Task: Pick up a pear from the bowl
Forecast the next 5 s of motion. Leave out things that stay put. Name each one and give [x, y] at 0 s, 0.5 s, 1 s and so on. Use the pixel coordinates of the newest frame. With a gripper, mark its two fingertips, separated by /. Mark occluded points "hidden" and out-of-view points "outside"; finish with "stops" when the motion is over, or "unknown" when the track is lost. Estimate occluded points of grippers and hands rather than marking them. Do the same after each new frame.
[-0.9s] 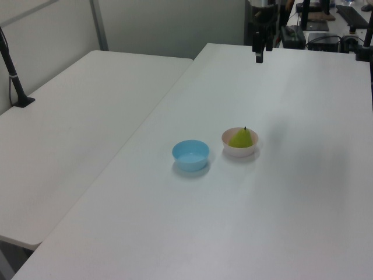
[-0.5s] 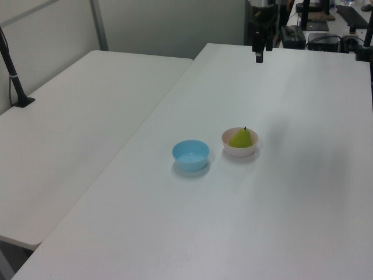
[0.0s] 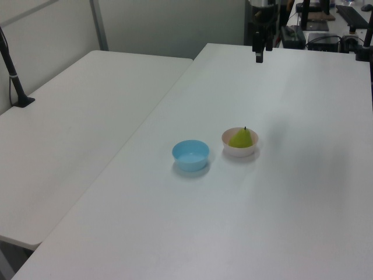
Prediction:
green pear: [241, 140] [241, 140] [241, 140] [241, 140] [241, 140] [242, 140] [241, 137] [241, 116] [250, 96] [254, 99] [252, 107]
gripper: [269, 51]/[260, 62] [264, 55]/[256, 66] [260, 73]/[255, 85] [256, 111]/[256, 126] [245, 127]/[243, 143] [242, 135]/[240, 147] [241, 133]/[239, 145] [241, 113]/[238, 123] [251, 87]/[246, 96] [255, 96]/[250, 105] [254, 99]/[248, 111]

